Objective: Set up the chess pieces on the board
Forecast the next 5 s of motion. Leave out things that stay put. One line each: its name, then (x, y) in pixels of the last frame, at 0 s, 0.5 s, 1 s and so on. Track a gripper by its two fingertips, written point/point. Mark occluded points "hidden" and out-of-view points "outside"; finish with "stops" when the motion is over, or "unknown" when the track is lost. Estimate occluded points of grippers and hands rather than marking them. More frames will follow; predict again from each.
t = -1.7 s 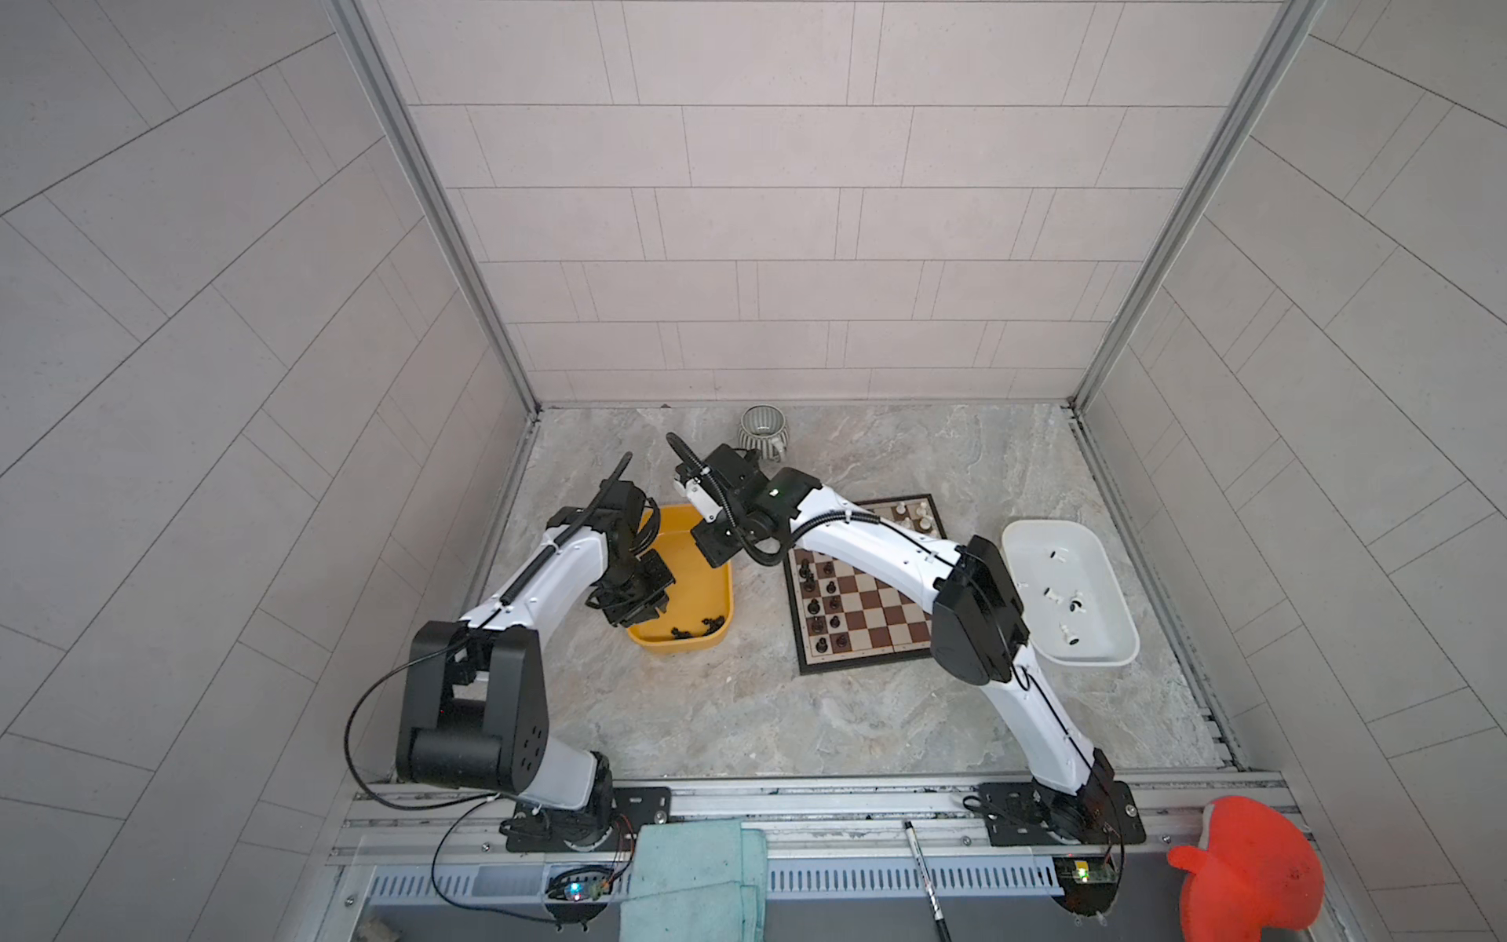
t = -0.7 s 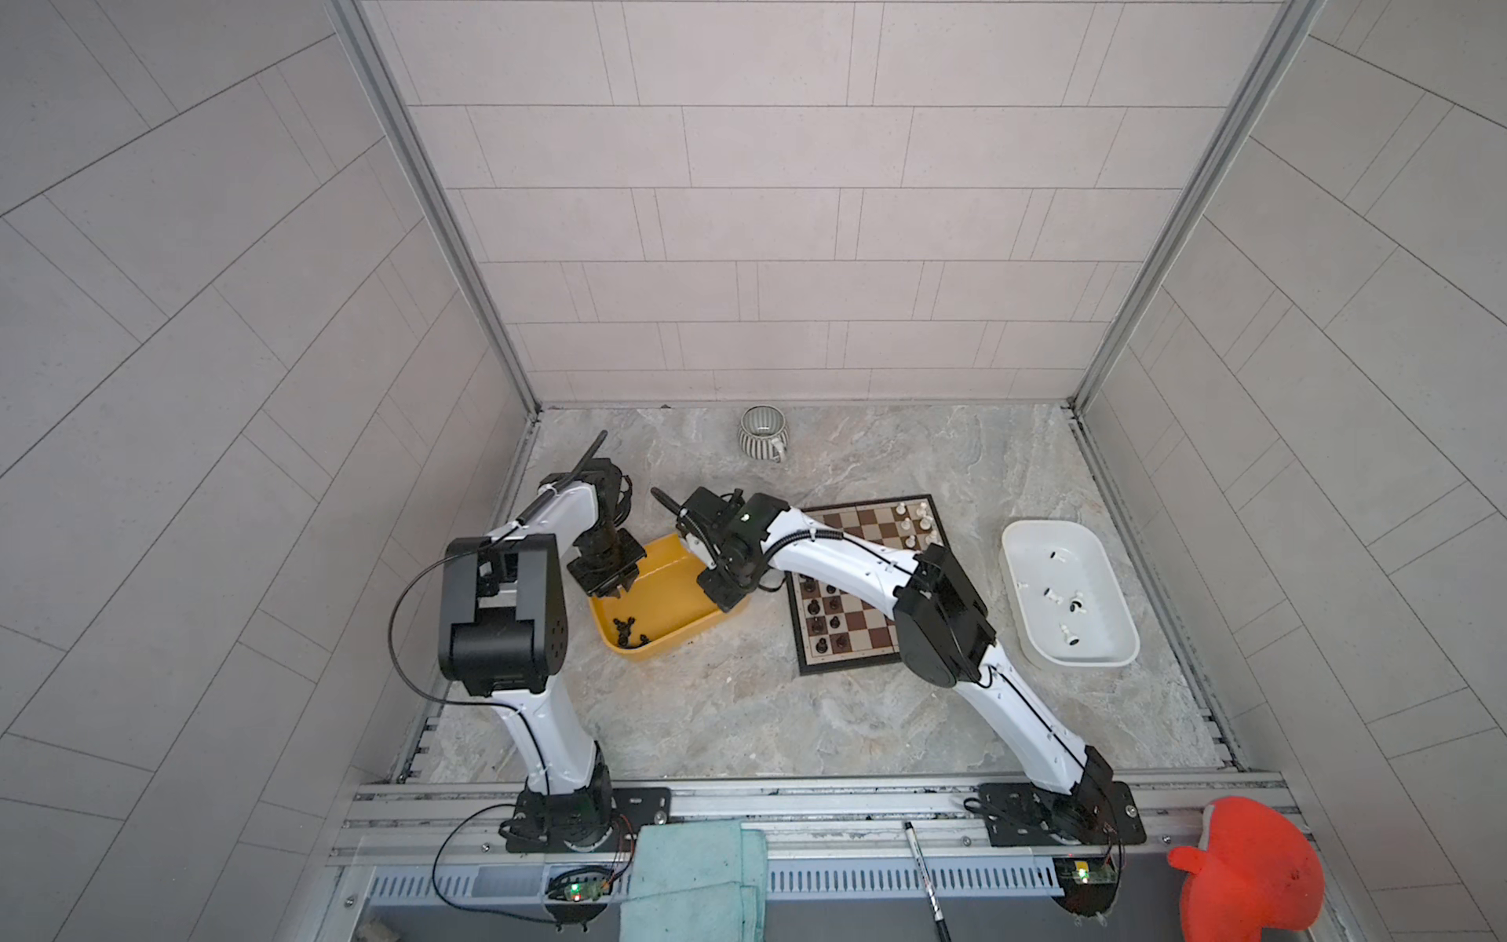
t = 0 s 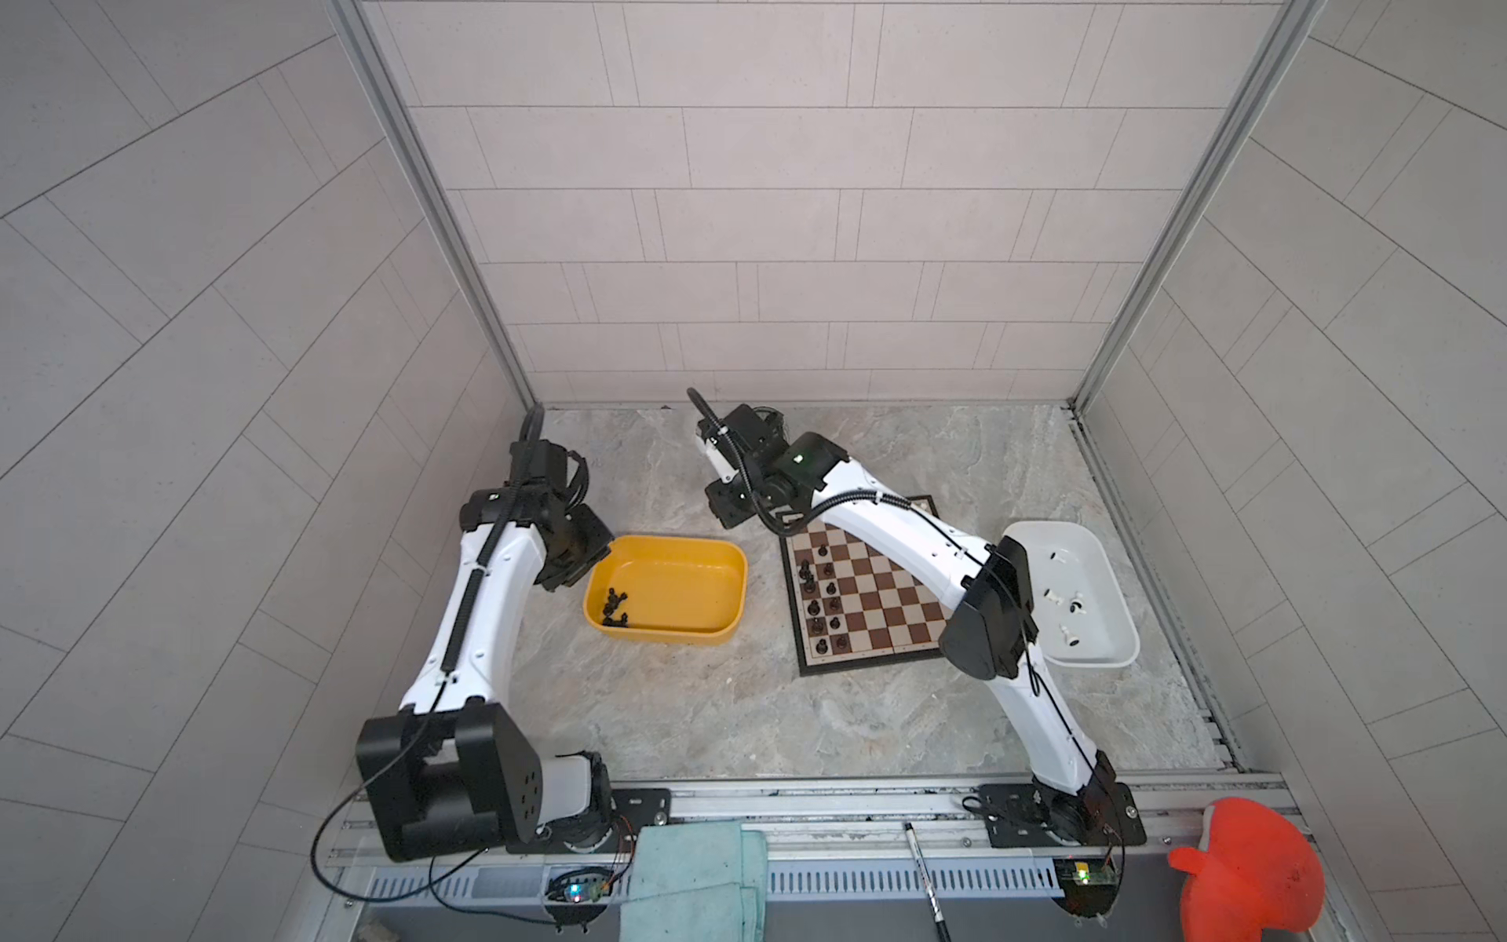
black chess pawn: (612, 601) (612, 601) hidden hidden (683, 544) (688, 544) stops
black chess piece: (615, 619) (615, 619) hidden hidden (673, 553) (675, 553) stops
black chess piece: (610, 610) (610, 610) hidden hidden (676, 546) (678, 546) (680, 543) hidden hidden hidden hidden
black chess piece: (617, 596) (617, 596) hidden hidden (697, 551) (701, 551) (704, 549) stops
left gripper: (579, 579)/(603, 558) (588, 633)/(609, 604) (600, 626)/(621, 598) (615, 579)/(635, 558) (615, 542)/(635, 527) (647, 539)/(674, 525) (668, 534)/(695, 525) (682, 542)/(705, 536) stops
right gripper: (718, 520)/(735, 523) (725, 536)/(740, 540) (722, 565)/(737, 571) (714, 603)/(730, 611) (718, 611)/(736, 622) (800, 552)/(811, 568) (868, 536)/(883, 561) (882, 533)/(898, 561) stops

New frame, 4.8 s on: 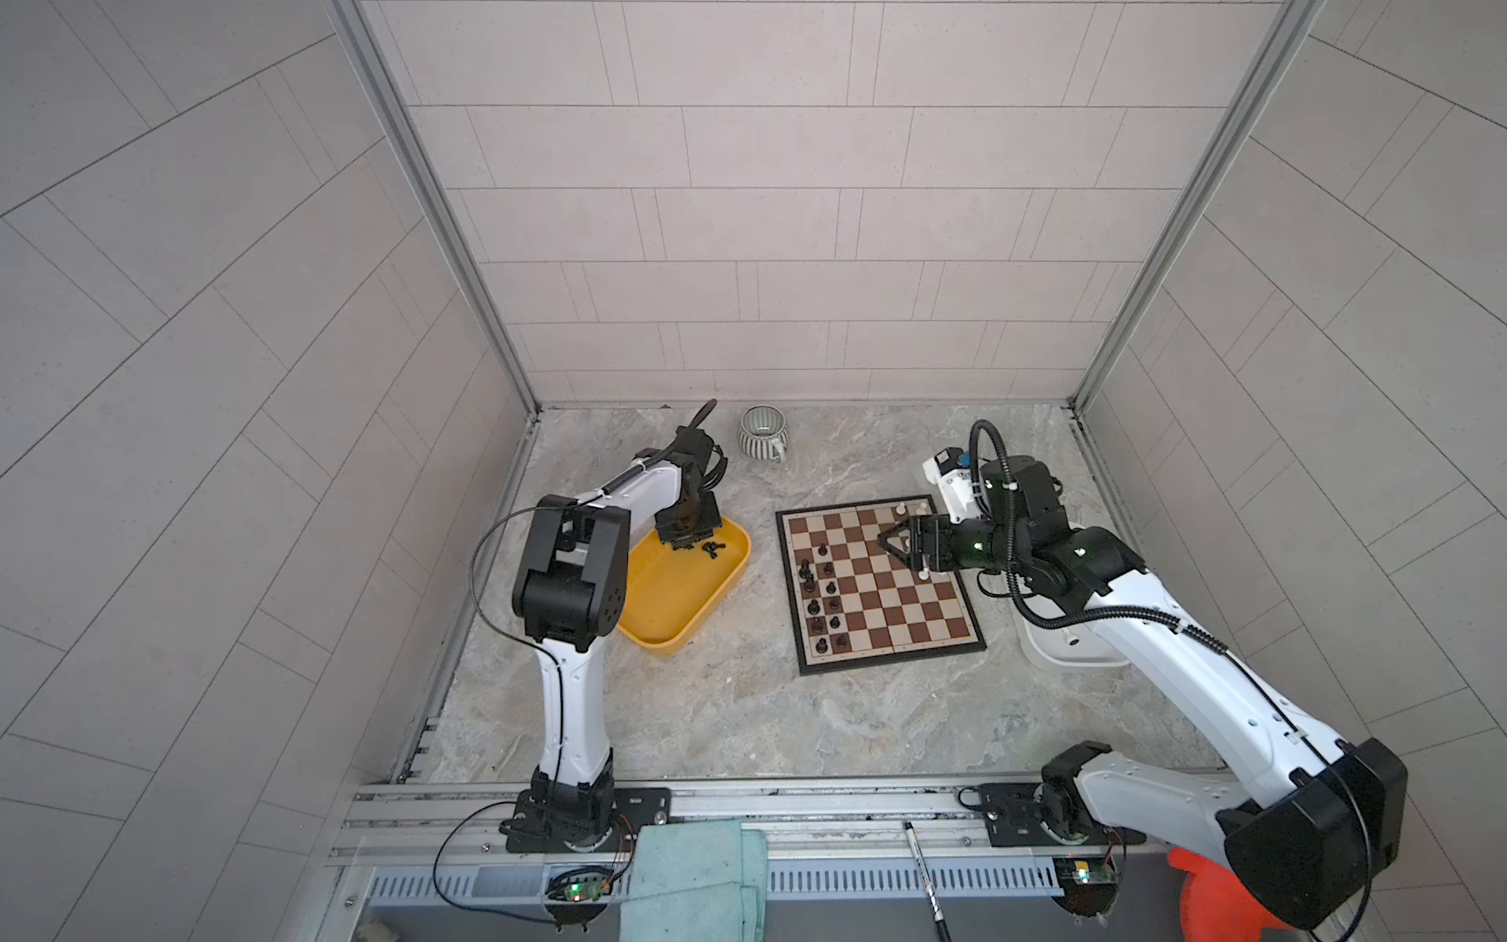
black chess pawn: (697, 539) (697, 539) (697, 539) (717, 518) (782, 515) (817, 526) stops
left gripper: (687, 544)/(706, 537) (690, 543)/(704, 537) (692, 542)/(702, 537) (712, 520)/(721, 516) (778, 516)/(787, 513) (812, 526)/(822, 523) (812, 531)/(823, 528) (809, 530)/(823, 528) (795, 510)/(819, 508) (659, 523)/(690, 513) (663, 541)/(689, 528)
right gripper: (881, 535)/(897, 560) (877, 537)/(894, 560) (874, 539)/(891, 560) (886, 535)/(901, 559) (908, 535)/(920, 562) (915, 538)/(928, 566) (914, 539)/(928, 567) (913, 540)/(927, 568) (910, 541)/(924, 568) (876, 546)/(890, 570) (867, 550)/(882, 574)

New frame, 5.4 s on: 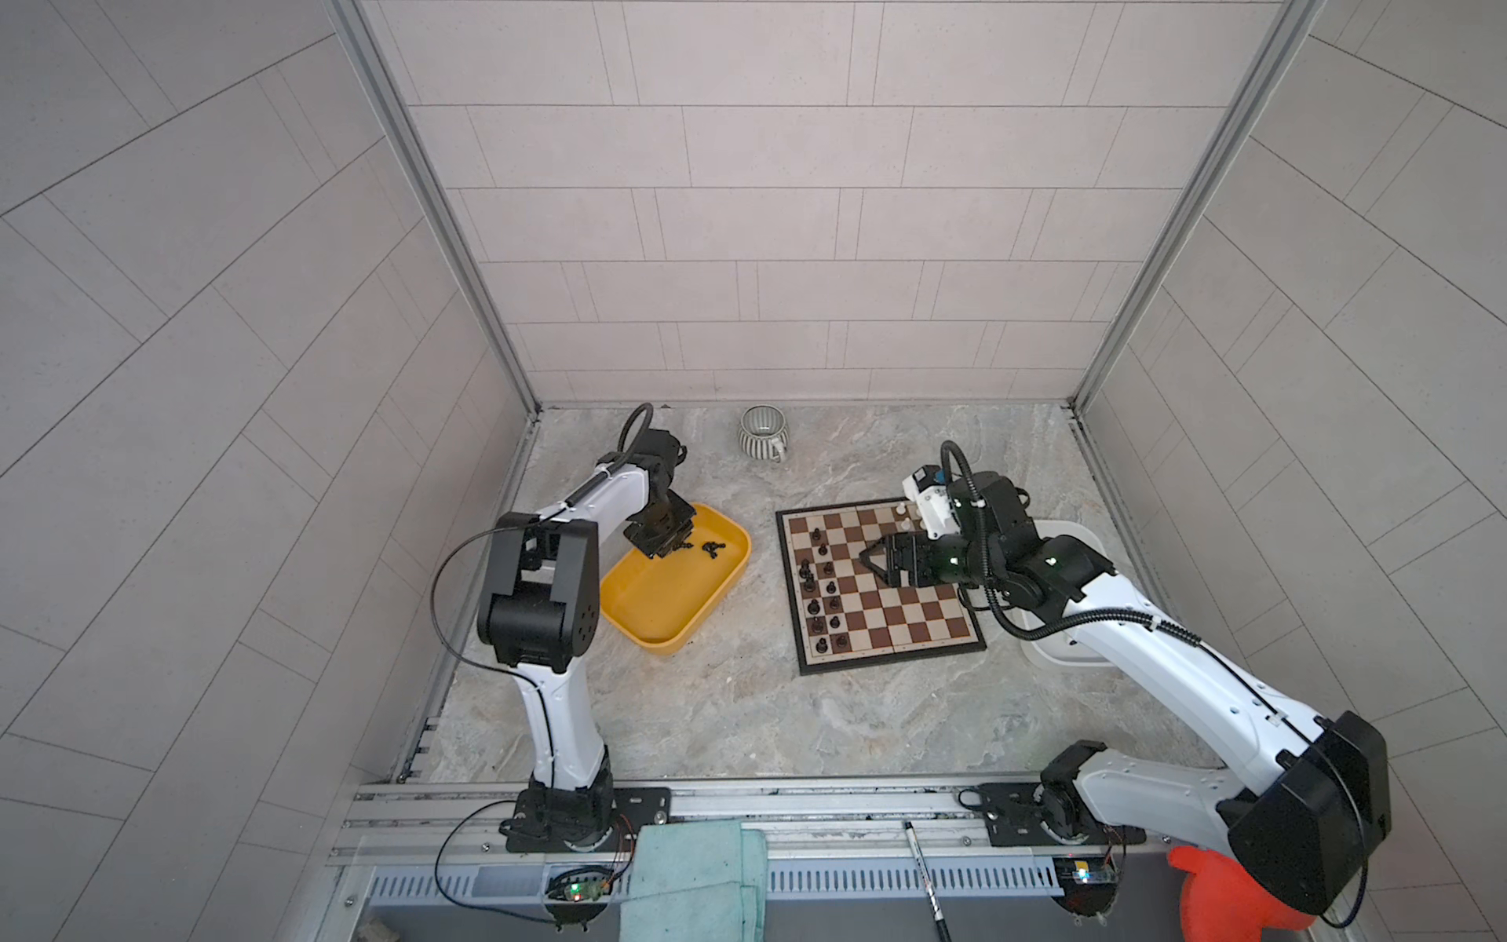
black chess piece: (683, 544) (682, 547) (681, 548) (686, 541) (711, 521) (725, 527) (726, 528) (746, 509) (822, 478) (803, 513) (794, 546)
left gripper: (666, 556)/(687, 539) (672, 555)/(688, 541) (674, 552)/(683, 544) (681, 544)/(688, 536) (706, 526)/(711, 517) (718, 529)/(723, 522) (719, 530)/(723, 523) (722, 498)/(706, 464) (713, 558)/(713, 502) (711, 582)/(709, 539) (713, 579)/(711, 537)
right gripper: (859, 553)/(876, 577) (860, 553)/(877, 576) (861, 551)/(877, 575) (842, 550)/(857, 573) (772, 541)/(783, 563) (733, 524)/(741, 541) (725, 524)/(729, 533) (746, 506)/(750, 515) (817, 473)/(826, 480) (798, 509)/(808, 513) (789, 542)/(798, 544)

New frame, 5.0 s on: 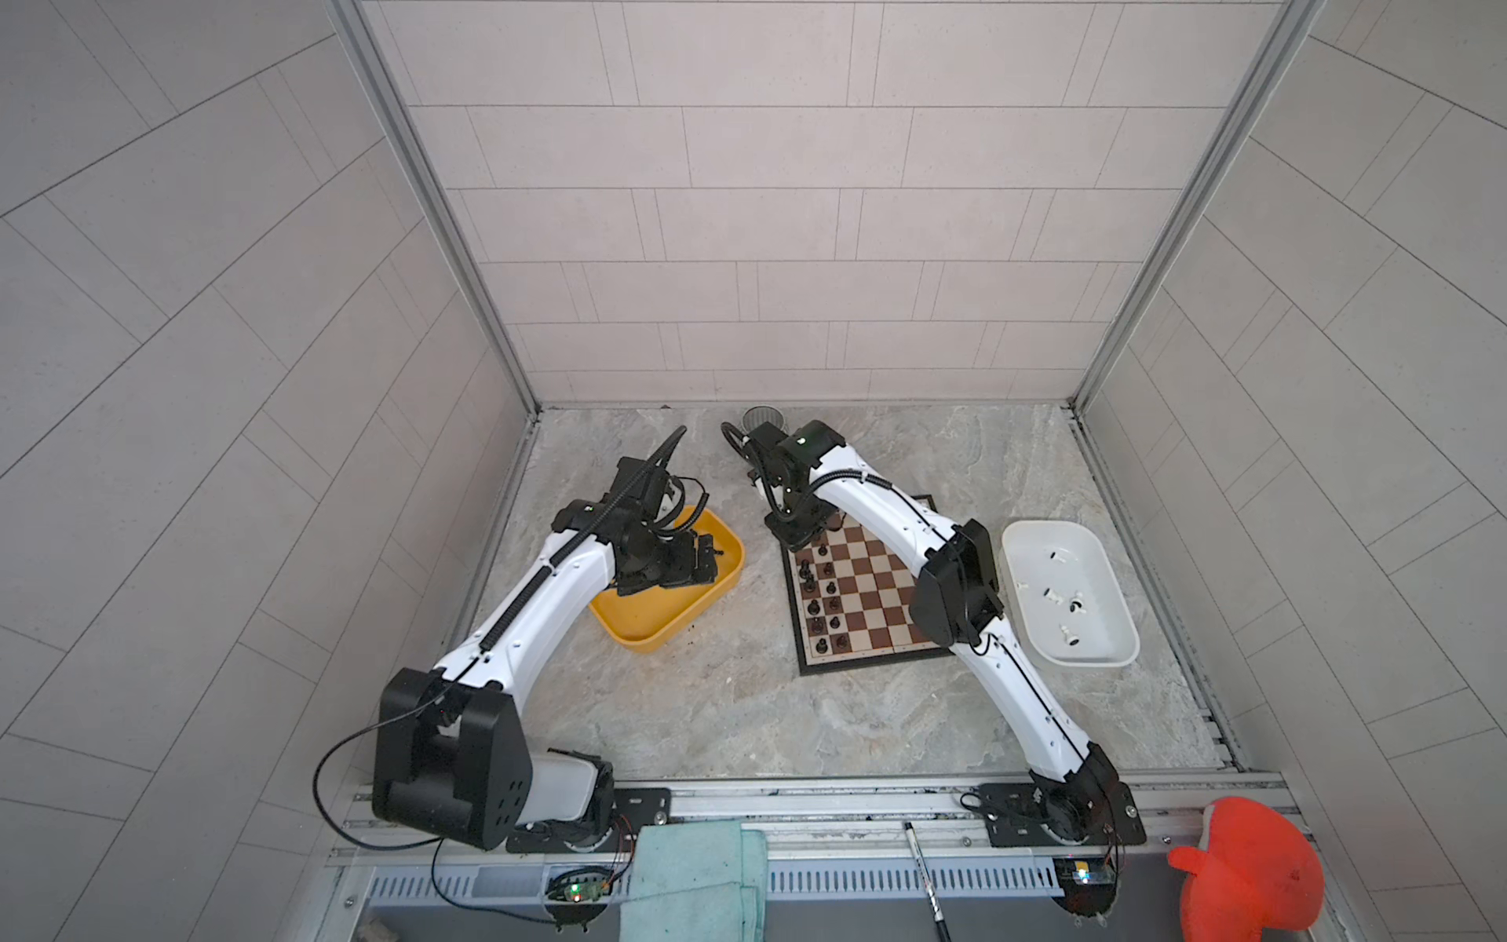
yellow plastic tray: (664, 577) (664, 577) (664, 577) (664, 577) (664, 577) (664, 577) (664, 577) (662, 580) (656, 588) (645, 605) (645, 605)
left gripper: (713, 579)/(711, 537) (714, 579)/(712, 537) (715, 579)/(713, 537) (716, 579)/(713, 537) (716, 579)/(713, 537) (716, 579)/(713, 537) (716, 579)/(713, 537) (674, 609)/(693, 569) (617, 652)/(665, 616) (617, 654)/(663, 614) (648, 584)/(677, 554)
right gripper: (789, 542)/(798, 544) (792, 546)/(802, 547) (796, 550)/(805, 551) (797, 552)/(808, 552) (794, 549)/(808, 549) (791, 546)/(808, 546) (791, 548)/(809, 548) (795, 530)/(813, 534) (809, 508)/(826, 519) (844, 528)/(861, 545) (850, 548)/(867, 568)

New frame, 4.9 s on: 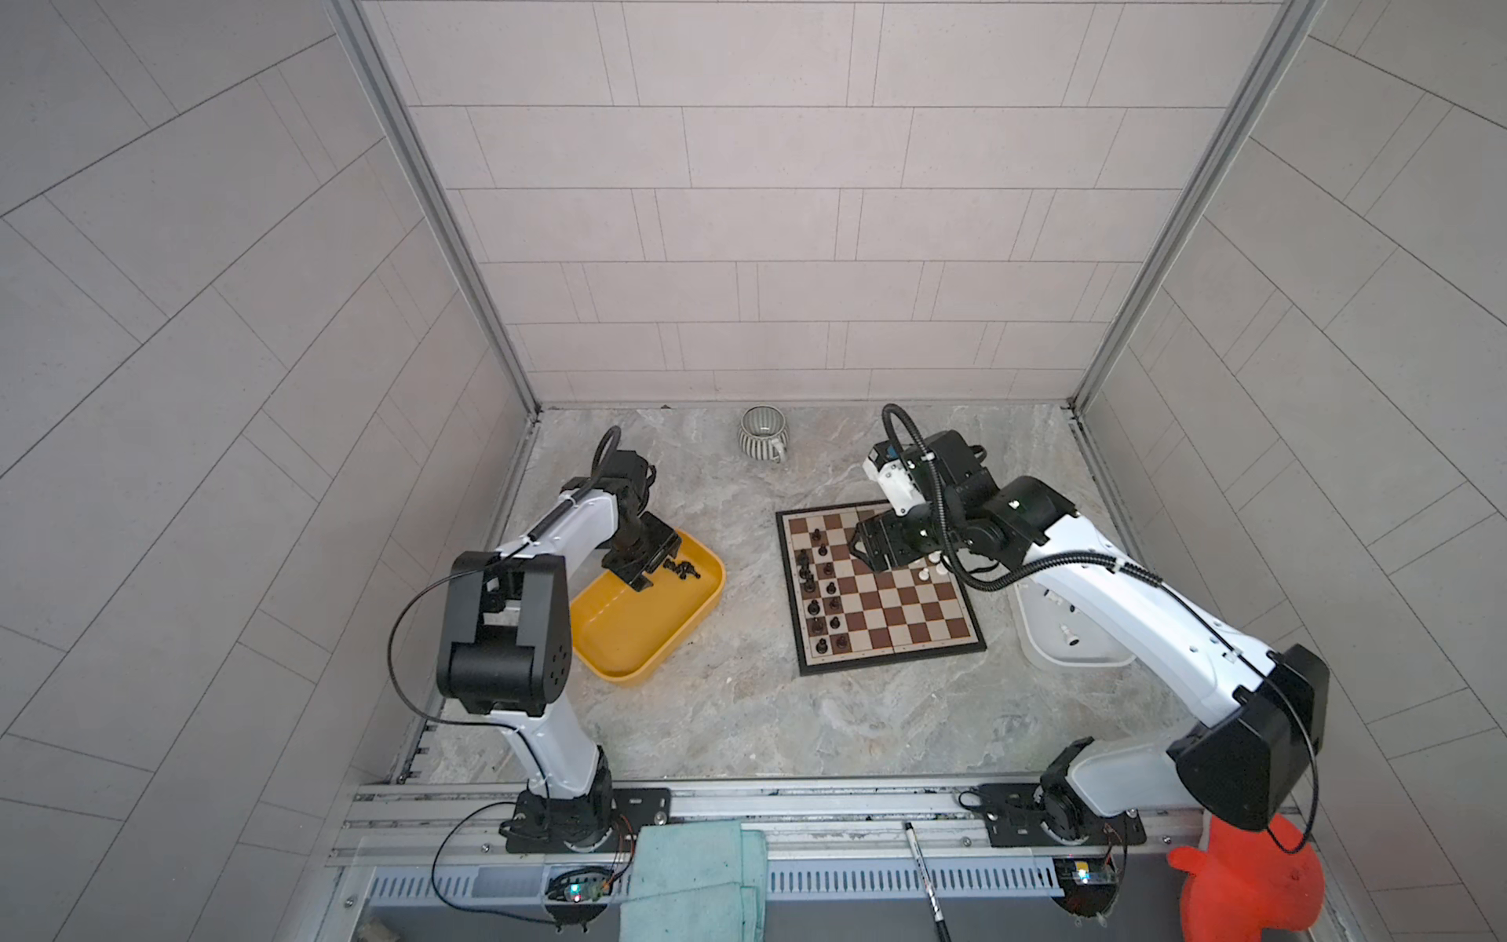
black chess piece: (671, 565) (671, 565) (671, 565) (671, 563) (671, 563) (680, 556) (722, 532) (744, 521) (751, 518) stops
left gripper: (645, 586)/(676, 556) (659, 572)/(683, 549) (662, 577)/(683, 558) (662, 572)/(678, 556) (664, 568)/(676, 556) (675, 560)/(684, 551) (718, 537)/(723, 528) (739, 525)/(743, 516) (745, 521)/(750, 511) (749, 520)/(756, 506) (746, 530)/(758, 495)
right gripper: (850, 549)/(867, 568) (850, 546)/(867, 568) (855, 542)/(871, 563) (857, 542)/(874, 563) (857, 542)/(874, 563) (848, 541)/(864, 563) (791, 528)/(804, 551) (763, 520)/(774, 541) (756, 516)/(764, 533) (751, 516)/(756, 523) (753, 509)/(758, 516)

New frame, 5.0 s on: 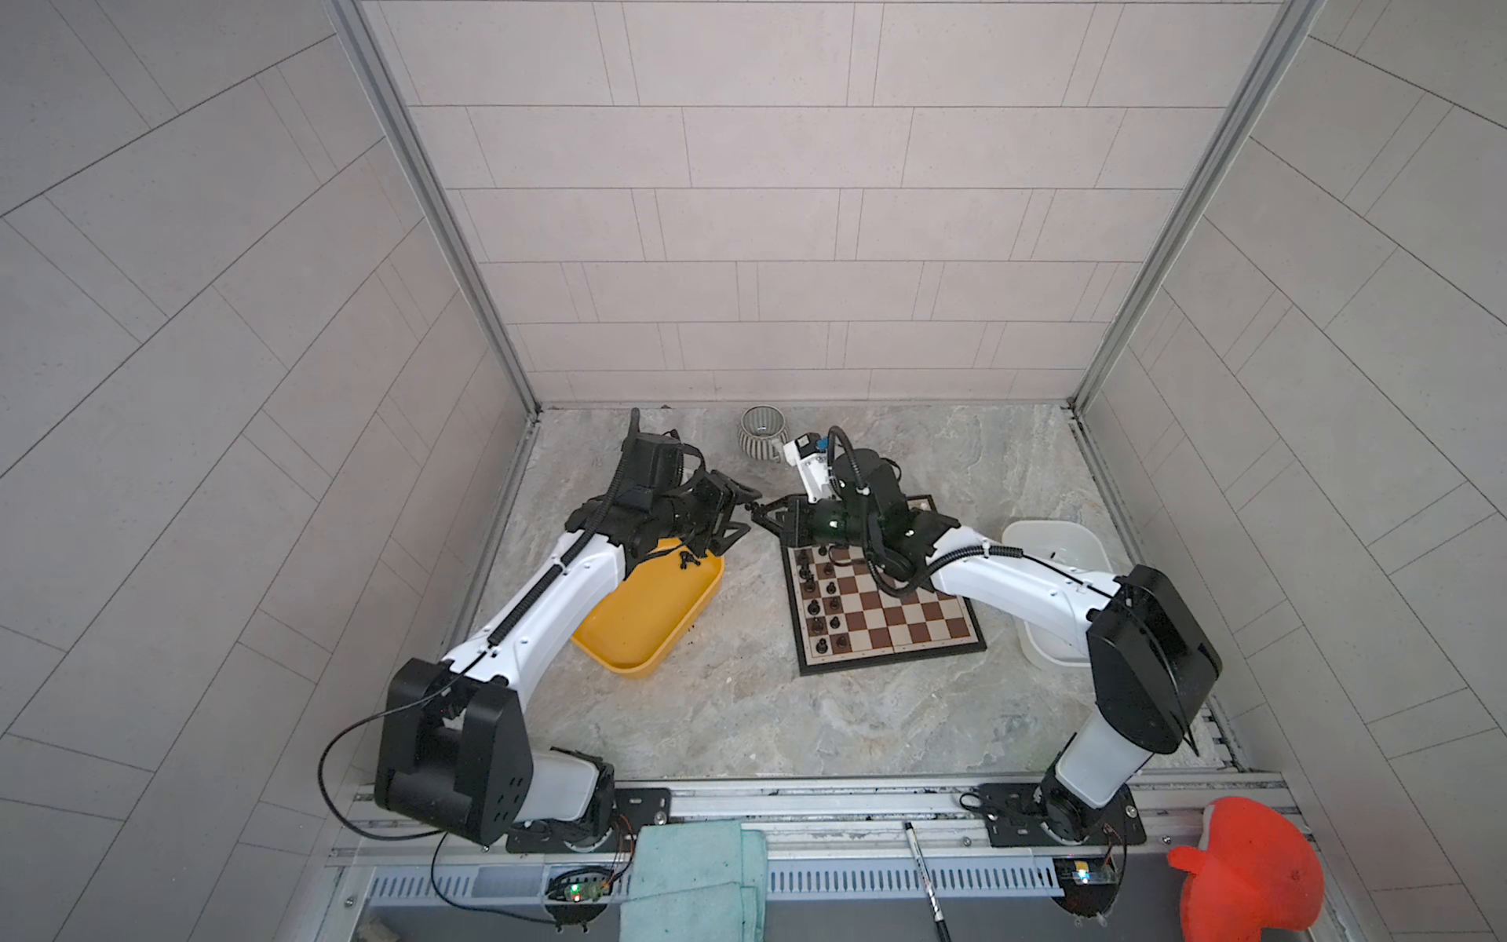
black chess piece: (756, 511) (831, 480) (808, 516) (799, 534) stops
left gripper: (746, 530)/(758, 495) (732, 532)/(716, 492) (727, 573)/(714, 531) (725, 588)/(713, 545) (725, 585)/(713, 542) (725, 582)/(712, 540) (723, 582)/(709, 539) (723, 563)/(707, 522) (747, 503)/(759, 482) (779, 478)/(805, 471) (791, 504)/(817, 497)
right gripper: (753, 509)/(758, 516) (826, 476)/(836, 483) (803, 513)/(812, 516) (794, 532)/(804, 534) (794, 538)/(805, 538) (794, 539)/(805, 539) (792, 541)/(807, 541) (797, 512)/(813, 517) (917, 512)/(932, 528) (987, 570)/(1001, 589) (989, 595)/(1003, 612)

